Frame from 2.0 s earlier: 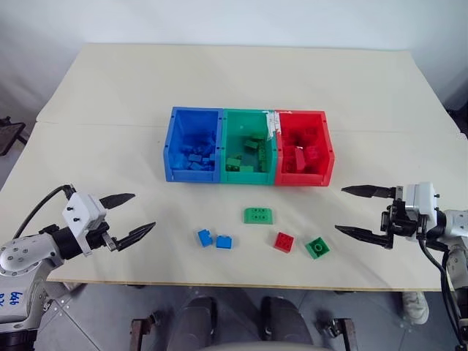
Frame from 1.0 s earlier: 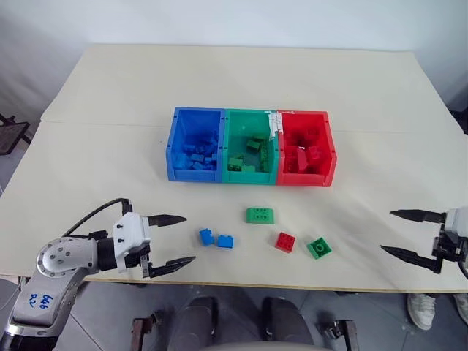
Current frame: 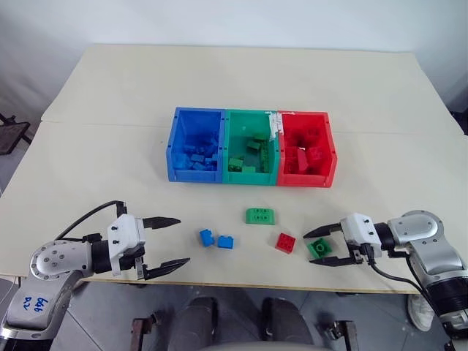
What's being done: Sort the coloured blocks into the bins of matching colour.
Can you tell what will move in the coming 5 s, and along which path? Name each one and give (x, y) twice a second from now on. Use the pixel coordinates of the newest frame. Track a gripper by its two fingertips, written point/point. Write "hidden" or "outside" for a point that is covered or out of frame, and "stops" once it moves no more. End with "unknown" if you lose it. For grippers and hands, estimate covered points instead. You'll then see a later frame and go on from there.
square green block: (320, 249) (294, 192) (247, 138) (244, 148) (241, 157) (244, 159) (244, 159) (239, 159) (241, 159) (239, 159) (236, 159)
square red block: (285, 243) (281, 242) (279, 241) (277, 240) (275, 239) (278, 239) (279, 235) (294, 148) (287, 137) (285, 138) (282, 138)
long curved green block: (260, 216) (256, 215) (252, 215) (251, 214) (249, 214) (252, 214) (252, 214) (249, 214) stops
small blue block: (225, 242) (221, 242) (218, 243) (217, 242) (215, 241) (218, 241) (218, 242) (215, 243) stops
small blue block: (207, 238) (202, 238) (199, 239) (198, 238) (196, 238) (199, 238) (199, 238) (196, 240) stops
left gripper: (181, 222)/(190, 258) (171, 214)/(184, 248) (163, 209)/(179, 239) (173, 208)/(186, 241) (184, 208)/(194, 242) (169, 213)/(181, 246) (169, 215)/(183, 249) (167, 210)/(185, 240) (161, 215)/(181, 243) (186, 200)/(200, 233) (175, 199)/(189, 232)
right gripper: (303, 237)/(308, 261) (282, 182)/(281, 203) (263, 137)/(254, 159) (312, 169)/(305, 197) (362, 201)/(355, 235) (293, 211)/(295, 248) (274, 225)/(273, 243) (297, 141)/(285, 154) (300, 112)/(282, 140) (364, 172)/(352, 205) (317, 182)/(314, 217)

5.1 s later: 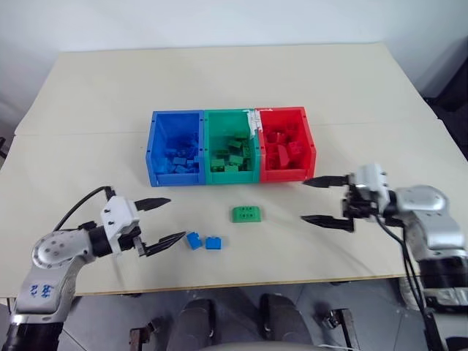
long curved green block: (246, 214) (243, 201) (236, 179) (230, 144) (226, 147) (223, 150) (225, 150) stops
small blue block: (213, 243) (212, 244) (210, 246) (211, 246) (212, 246) (214, 246) (214, 246) (216, 246) (223, 237) (202, 170) (182, 141)
left gripper: (171, 200)/(186, 233) (155, 212)/(173, 241) (149, 214)/(170, 243) (140, 217)/(159, 247) (127, 223)/(143, 254) (113, 229)/(127, 262) (172, 225)/(178, 261) (218, 229)/(217, 266) (228, 228)/(229, 246) (203, 163)/(212, 175) (168, 149)/(180, 165)
right gripper: (302, 182)/(301, 217) (254, 181)/(254, 209) (242, 170)/(239, 188) (259, 147)/(251, 170) (289, 168)/(285, 198) (319, 189)/(320, 227) (319, 196)/(319, 235) (317, 203)/(317, 243) (317, 198)/(317, 237) (313, 192)/(311, 231) (310, 190)/(307, 228)

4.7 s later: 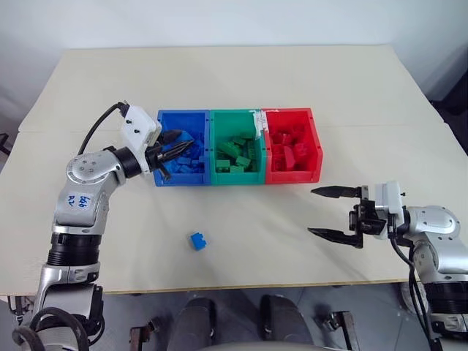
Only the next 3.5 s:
small blue block: (184, 138) (181, 142) (177, 147) (174, 149) (174, 149) hidden (171, 150) (170, 151)
small blue block: (198, 241) (198, 242) (198, 242) (197, 242) (197, 246) (183, 188) (170, 152) (166, 156)
left gripper: (182, 132)/(195, 141) (158, 161)/(171, 181) (134, 190)/(147, 221) (172, 214)/(181, 249) (206, 232)/(210, 256) (191, 179)/(198, 193) (167, 135)/(186, 155) (142, 156)/(164, 185)
right gripper: (311, 191)/(307, 229) (310, 189)/(308, 227) (310, 187)/(308, 225) (310, 190)/(309, 229) (311, 191)/(310, 230) (309, 188)/(307, 227) (306, 185)/(303, 223) (305, 183)/(301, 220)

